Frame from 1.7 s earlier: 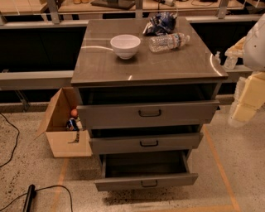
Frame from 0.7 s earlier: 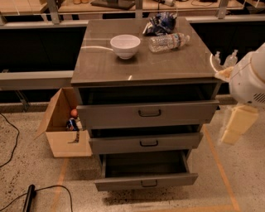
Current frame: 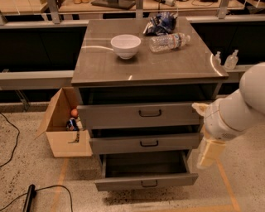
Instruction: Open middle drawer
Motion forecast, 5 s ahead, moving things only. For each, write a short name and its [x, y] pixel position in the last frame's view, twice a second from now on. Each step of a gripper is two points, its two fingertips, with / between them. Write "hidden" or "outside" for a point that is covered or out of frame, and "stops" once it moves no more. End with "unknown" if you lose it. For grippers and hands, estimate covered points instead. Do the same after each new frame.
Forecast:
robot gripper: [193, 105]/[200, 166] [185, 116]/[192, 174] [182, 121]/[188, 178] [177, 125]/[185, 177] [173, 129]/[182, 177] [170, 133]/[178, 178] [168, 135]/[176, 178] [166, 134]/[173, 175] [165, 131]/[172, 171] [165, 129]/[171, 167] [165, 127]/[170, 164]

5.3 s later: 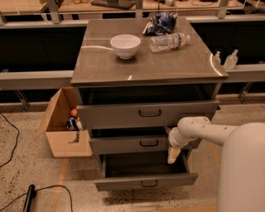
grey drawer with black handle: [146, 140] [146, 140] [146, 141] [146, 145] [147, 148] stops
robot gripper: [165, 127]/[170, 163] [165, 130]/[167, 156] [165, 134]/[166, 148] [167, 141]/[167, 150] [168, 149]/[168, 156] [168, 147]/[168, 158] [169, 142]/[170, 164] [170, 147]/[170, 155] [169, 148]/[169, 151] [167, 145]/[167, 148] [164, 144]/[165, 147]

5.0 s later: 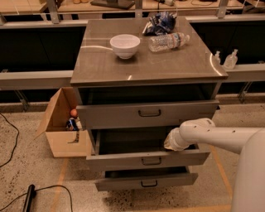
grey drawer with black handle: [147, 149] [147, 149] [147, 149] [148, 151] [148, 152] [148, 157] [149, 159] [149, 162] [150, 165] [150, 168] [151, 170]
robot gripper: [164, 144]/[165, 147] [162, 145]/[162, 149] [160, 145]/[161, 148] [159, 148]/[160, 151] [159, 151]/[159, 154] [158, 155]/[159, 159] [157, 165]/[158, 169] [156, 169]/[158, 173] [155, 177]/[157, 180] [155, 183]/[157, 186] [154, 188]/[156, 190]

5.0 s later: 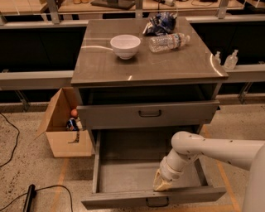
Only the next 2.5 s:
grey drawer with black handle: [151, 170] [151, 172] [152, 175] stops
robot gripper: [154, 188]/[156, 190] [151, 193]/[154, 195] [151, 199]/[154, 202] [152, 195]/[155, 198] [161, 186]/[164, 188] [173, 173]/[176, 176]

